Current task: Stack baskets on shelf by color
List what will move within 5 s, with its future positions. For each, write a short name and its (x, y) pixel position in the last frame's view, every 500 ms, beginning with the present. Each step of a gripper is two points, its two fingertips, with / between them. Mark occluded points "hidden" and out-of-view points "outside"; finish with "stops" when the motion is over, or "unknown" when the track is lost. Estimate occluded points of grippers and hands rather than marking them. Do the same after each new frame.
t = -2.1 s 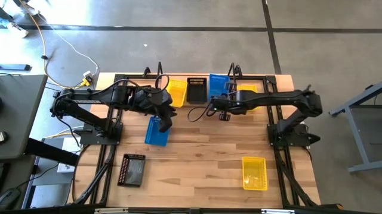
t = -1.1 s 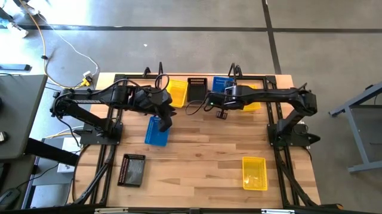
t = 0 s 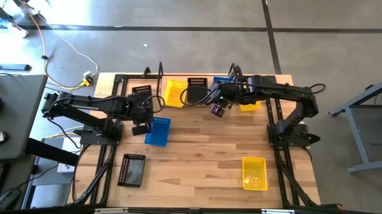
black plastic basket: (142, 99) (142, 99) (142, 98) (142, 97) (141, 97) (141, 96) (141, 96) (141, 96) (140, 96) (138, 91) (137, 77)
robot's left gripper: (143, 112)/(144, 116) (143, 112)/(143, 116) (140, 108)/(140, 111) (141, 107)/(141, 110) (141, 107)/(141, 110) (142, 105)/(142, 108) (141, 105)/(141, 106) (140, 108)/(140, 108) (137, 105)/(137, 105) (134, 103)/(134, 103) (130, 84)/(130, 84)
robot's right gripper: (214, 97)/(217, 92) (217, 89)/(220, 84) stops

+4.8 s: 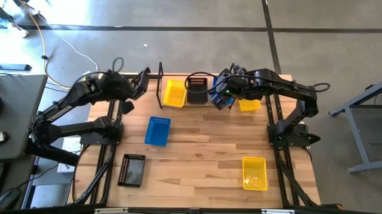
black plastic basket: (137, 85) (137, 65) (160, 62) (175, 70) (191, 77) (196, 86) stops
robot's left gripper: (132, 93)/(132, 93) (129, 77)/(129, 77) (151, 75)/(151, 75) (175, 79)/(175, 79) (186, 87)/(186, 87) (191, 94)/(191, 94) (191, 95)/(191, 95) (191, 92)/(191, 93) (190, 93)/(191, 96) (185, 98)/(185, 101) (173, 106)/(174, 109)
robot's right gripper: (218, 89)/(222, 85) (218, 90)/(222, 86) (219, 85)/(223, 83) (224, 72)/(230, 71) (226, 70)/(231, 68) (226, 70)/(231, 68) (225, 71)/(230, 69) (225, 71)/(230, 70) (223, 75)/(228, 73) (224, 94)/(229, 91) (223, 111)/(227, 107)

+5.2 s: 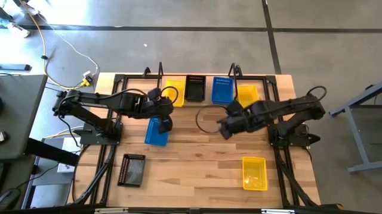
yellow plastic basket: (254, 174) (254, 174) (254, 174) (254, 174) (254, 174) (240, 171) (224, 146) (209, 121) (200, 108) (197, 109) (195, 112)
robot's left gripper: (171, 109)/(172, 111) (171, 112)/(172, 115) (171, 114)/(172, 116) (171, 114)/(172, 120) (171, 114)/(172, 120) (171, 115)/(172, 122) (172, 120)/(173, 126) (177, 119)/(177, 126) (186, 122)/(185, 129) (192, 124)/(190, 130) (191, 123)/(190, 127)
robot's right gripper: (229, 123)/(233, 120) (245, 147)/(250, 145) (258, 160)/(263, 159) (263, 167)/(268, 166) (262, 168)/(265, 167) (246, 162)/(246, 162) (227, 137)/(227, 137) (218, 110)/(218, 110) (212, 99)/(212, 99) (207, 103)/(207, 103) (206, 107)/(206, 107)

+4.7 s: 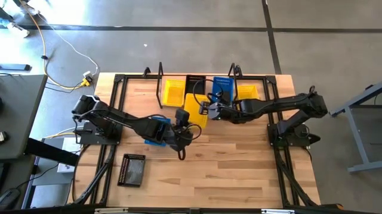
yellow plastic basket: (196, 111) (195, 112) (194, 114) (190, 104) (181, 93) (174, 85) (174, 86) stops
robot's left gripper: (192, 123)/(190, 128) (191, 127)/(191, 127) (190, 129)/(190, 129) (185, 119)/(185, 119) (178, 105)/(178, 105) (172, 97)/(172, 97) (172, 98)/(172, 98) (172, 99)/(172, 99) (173, 96)/(172, 97) (171, 93)/(172, 98) (166, 97)/(168, 103)
robot's right gripper: (206, 105)/(206, 105) (206, 108)/(206, 108) (204, 109)/(206, 109) (210, 94)/(215, 93) (222, 83)/(227, 81) stops

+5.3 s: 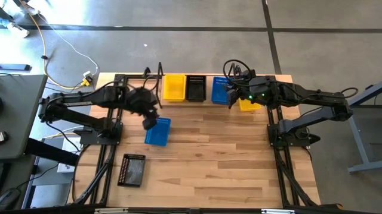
black plastic basket: (132, 170) (132, 170) (132, 170) (132, 170) (132, 171) (135, 172) (150, 163) (167, 139) (177, 134) (187, 131) (194, 129)
robot's left gripper: (157, 110)/(159, 115) (135, 132)/(139, 137) (124, 147)/(129, 151) (119, 156)/(125, 159) (121, 160)/(127, 161) (129, 163)/(130, 163) (142, 154)/(142, 154) (159, 130)/(159, 130) (169, 124)/(169, 124) (183, 122)/(183, 122) (187, 122)/(187, 122)
robot's right gripper: (223, 85)/(227, 82) (222, 90)/(226, 88) (222, 96)/(226, 93) (222, 99)/(225, 96) (222, 100)/(226, 96) (222, 103)/(225, 99) (217, 120)/(219, 115) (205, 134)/(205, 127) (196, 146)/(195, 139) (191, 149)/(190, 142) (194, 147)/(194, 141)

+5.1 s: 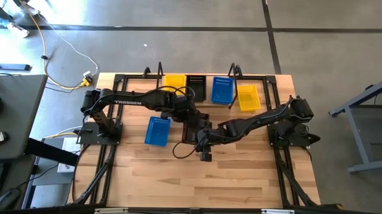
black plastic basket: (195, 128) (196, 130) (198, 124) (197, 109) (196, 90) (195, 85) stops
robot's left gripper: (187, 122)/(187, 122) (187, 120)/(189, 121) (185, 113)/(188, 115) (176, 101)/(178, 104) (172, 98)/(174, 101) stops
robot's right gripper: (194, 146)/(195, 140) (195, 142)/(195, 142) (196, 141)/(196, 141) (197, 122)/(197, 122) (198, 99)/(198, 99) (197, 97)/(197, 97) (197, 95)/(197, 95) (196, 96)/(197, 93) (196, 98)/(197, 94) (196, 93)/(198, 90) (200, 88)/(202, 85)

